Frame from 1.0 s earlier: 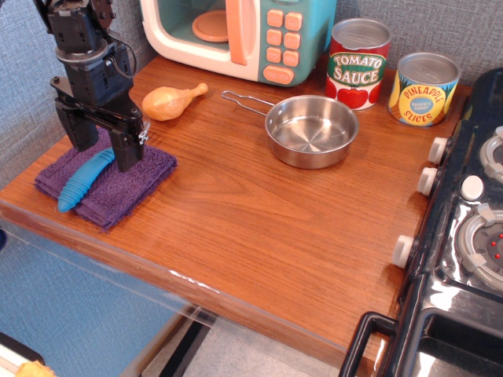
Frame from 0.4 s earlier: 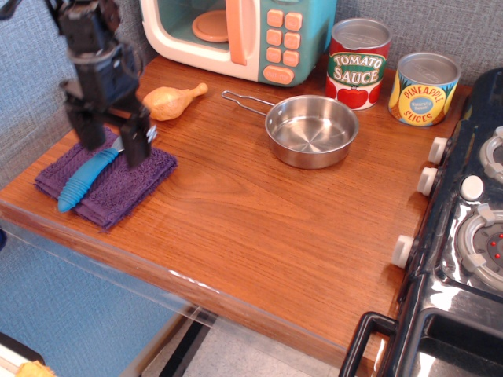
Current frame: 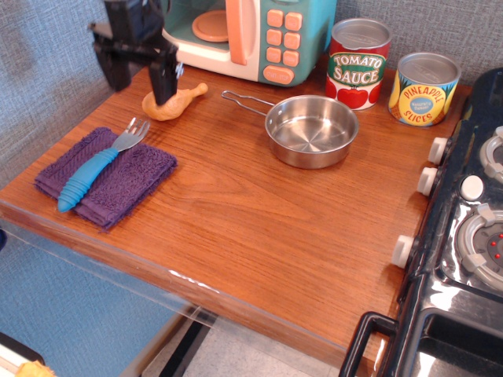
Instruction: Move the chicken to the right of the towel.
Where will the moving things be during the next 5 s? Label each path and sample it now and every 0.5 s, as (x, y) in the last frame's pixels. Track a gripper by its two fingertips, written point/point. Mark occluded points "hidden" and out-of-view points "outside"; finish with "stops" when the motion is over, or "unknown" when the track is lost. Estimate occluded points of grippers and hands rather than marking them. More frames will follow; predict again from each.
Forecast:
toy chicken drumstick: (170, 102) (170, 102) (170, 102) (171, 102) (176, 104) (170, 108) (150, 123) (154, 174) (166, 201) (166, 208) (166, 214)
black robot gripper: (119, 87)/(163, 102) (141, 64)/(182, 76) (159, 77)/(199, 90) (171, 96)/(206, 109) (185, 97)/(199, 103) (179, 99)/(194, 105) (162, 110)/(179, 117) (167, 159)/(186, 167) (177, 186)/(196, 194) (169, 163)/(201, 174) (162, 140)/(206, 154)

